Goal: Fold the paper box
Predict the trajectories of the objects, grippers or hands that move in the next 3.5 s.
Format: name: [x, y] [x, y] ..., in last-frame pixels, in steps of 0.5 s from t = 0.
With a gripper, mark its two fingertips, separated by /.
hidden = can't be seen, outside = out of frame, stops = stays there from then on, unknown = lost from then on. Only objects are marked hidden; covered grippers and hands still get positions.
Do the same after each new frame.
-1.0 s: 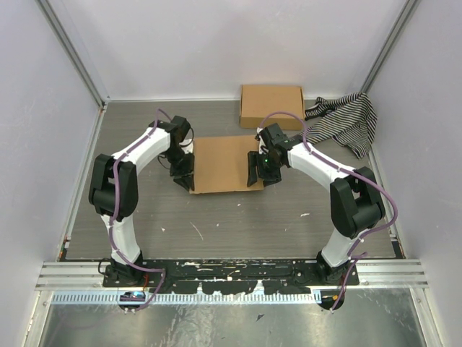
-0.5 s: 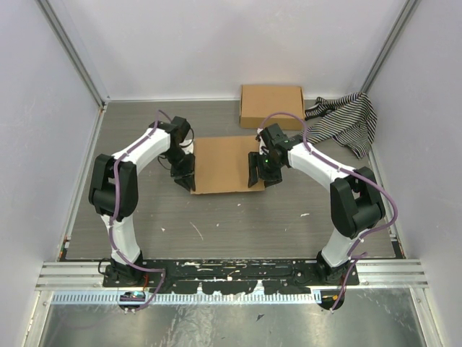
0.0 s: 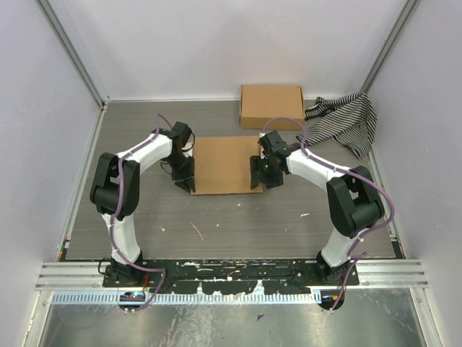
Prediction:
brown cardboard box: [227, 166] [226, 165] [227, 166] [228, 164] [227, 161] [220, 159] [216, 161] [216, 161]
robot's left gripper: [190, 191]/[194, 190] [190, 154]/[196, 152] [218, 160]/[221, 159] [219, 163]/[222, 162] [220, 163]/[222, 162] [209, 160]/[213, 158] [176, 148]/[197, 141] [142, 163]/[166, 156]
robot's right gripper: [252, 187]/[267, 187] [260, 176]/[260, 176] [250, 198]/[250, 198] [242, 184]/[242, 184] [223, 190]/[223, 190] [206, 186]/[206, 186] [216, 165]/[216, 165] [274, 134]/[286, 135]

